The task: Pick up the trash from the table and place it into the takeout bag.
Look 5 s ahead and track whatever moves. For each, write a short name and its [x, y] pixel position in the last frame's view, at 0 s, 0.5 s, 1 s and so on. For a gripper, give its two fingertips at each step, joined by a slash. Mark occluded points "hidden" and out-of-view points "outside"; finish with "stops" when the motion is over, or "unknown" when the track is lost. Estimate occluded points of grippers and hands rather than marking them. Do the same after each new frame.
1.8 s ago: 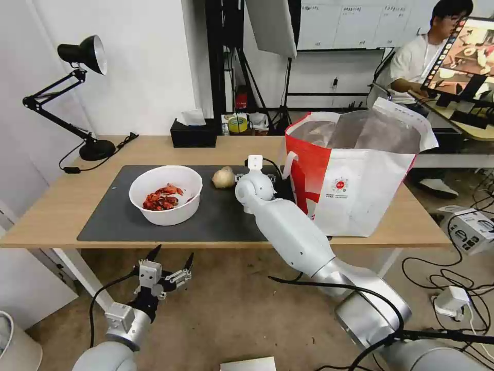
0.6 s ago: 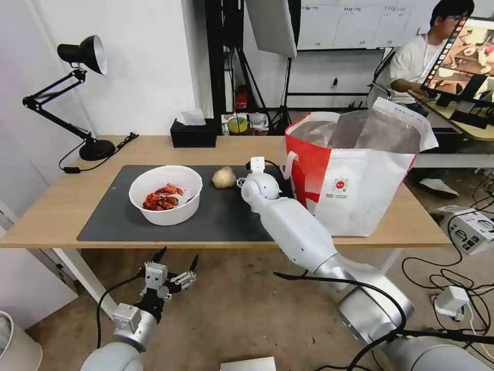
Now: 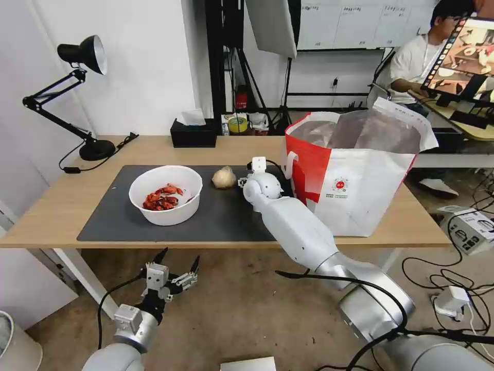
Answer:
small white scrap: hidden hidden hidden hidden hidden hidden hidden hidden [244, 165] [273, 129] [308, 95]
robot's left gripper: [166, 250]/[199, 257] [166, 250]/[200, 258] [169, 250]/[202, 258] [171, 251]/[204, 259] [172, 252]/[205, 260] [170, 252]/[204, 260] [166, 256]/[200, 263] [156, 262]/[192, 268] [151, 262]/[187, 268] stops
robot's right gripper: [270, 179]/[245, 180] [270, 181]/[245, 183] [265, 181]/[250, 182] [261, 181]/[260, 181] [260, 176]/[260, 177] [258, 164]/[258, 164] [251, 165]/[251, 165] [242, 165]/[242, 165] [246, 168]/[246, 168] [270, 139]/[270, 139] [305, 94]/[305, 94]

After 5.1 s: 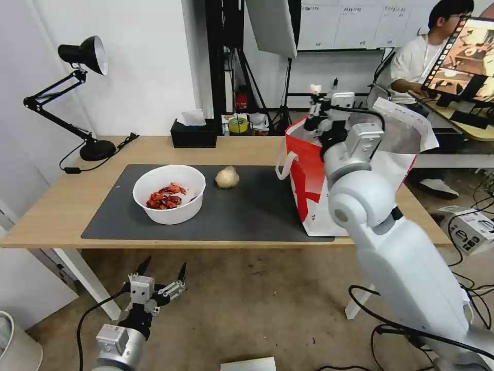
robot's left gripper: [149, 259]/[186, 264] [148, 256]/[184, 262] [148, 256]/[185, 262] [146, 254]/[183, 261] [146, 253]/[182, 259] [145, 252]/[182, 258] [144, 252]/[181, 258] [143, 250]/[180, 256] [152, 244]/[187, 250] [150, 241]/[185, 250] [147, 238]/[180, 249]
robot's right gripper: [312, 92]/[312, 92] [338, 101]/[338, 101] [344, 107]/[335, 107] [352, 117]/[321, 116] [356, 117]/[316, 117] [357, 119]/[316, 119] [351, 116]/[311, 115] [300, 136]/[264, 143] [311, 190]/[276, 202] [310, 229]/[275, 241] [311, 239]/[276, 251]

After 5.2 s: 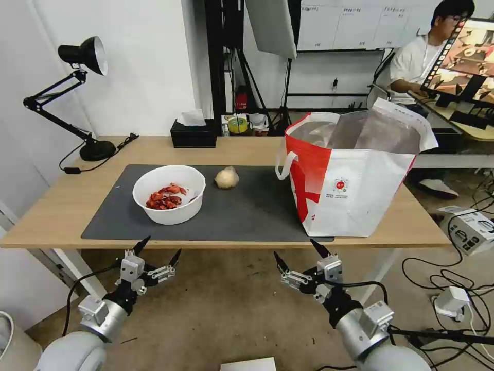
robot's right gripper: [311, 242]/[276, 254] [312, 245]/[277, 257] [312, 246]/[277, 258] [312, 242]/[277, 254] [305, 217]/[272, 226] [282, 202]/[251, 211] [269, 182]/[240, 189] [257, 169]/[229, 176] [242, 166]/[216, 173] [238, 167]/[213, 175] [237, 171]/[213, 180]

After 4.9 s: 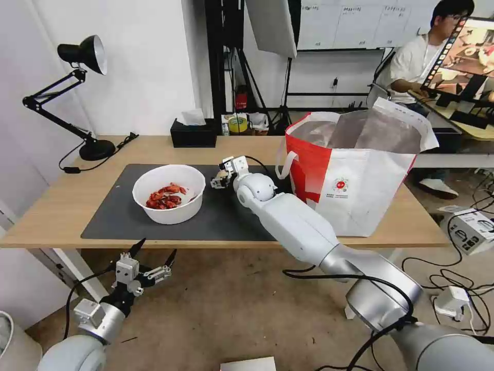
beige crumpled wad: [227, 178] [227, 178] [228, 177] [231, 176] [233, 176] [241, 166] [283, 132] [333, 105] [353, 110] [359, 113] hidden
robot's right gripper: [237, 170]/[213, 179] [237, 171]/[214, 181] [235, 175]/[216, 183] [233, 178]/[226, 181] [234, 178]/[233, 179] [237, 171]/[235, 172] [281, 128]/[278, 129] [329, 102]/[326, 103] [354, 112]/[352, 112] [366, 113]/[350, 115] [381, 113]/[342, 118]

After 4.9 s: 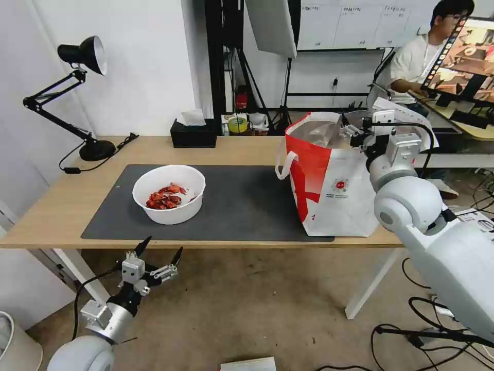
robot's left gripper: [149, 239]/[182, 249] [149, 237]/[182, 248] [147, 236]/[181, 246] [146, 235]/[180, 246] [144, 235]/[178, 245] [144, 236]/[178, 246] [143, 237]/[178, 247] [143, 238]/[177, 247] [134, 225]/[169, 235] [115, 194]/[152, 201] [105, 194]/[139, 195]
robot's right gripper: [379, 112]/[343, 117] [383, 115]/[340, 121] [349, 111]/[311, 114] [303, 161]/[273, 172] [304, 201]/[275, 215] [321, 221]/[289, 231] [324, 241]/[292, 248] [323, 247]/[290, 253] stops

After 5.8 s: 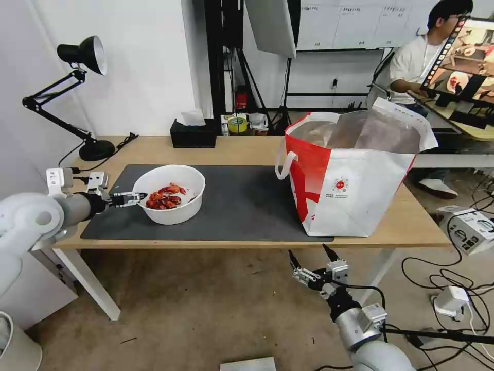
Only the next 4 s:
white bowl of crayfish shells: [169, 194] [169, 194] [169, 194] [169, 194] [169, 194] [169, 194] [180, 189] [199, 159] [216, 133]
robot's left gripper: [117, 196]/[147, 194] [118, 196]/[147, 191] [125, 195]/[152, 190] [132, 197]/[157, 192] [142, 198]/[154, 196] [146, 202]/[146, 202] [152, 188]/[152, 188] [172, 152]/[172, 152] [185, 126]/[185, 126]

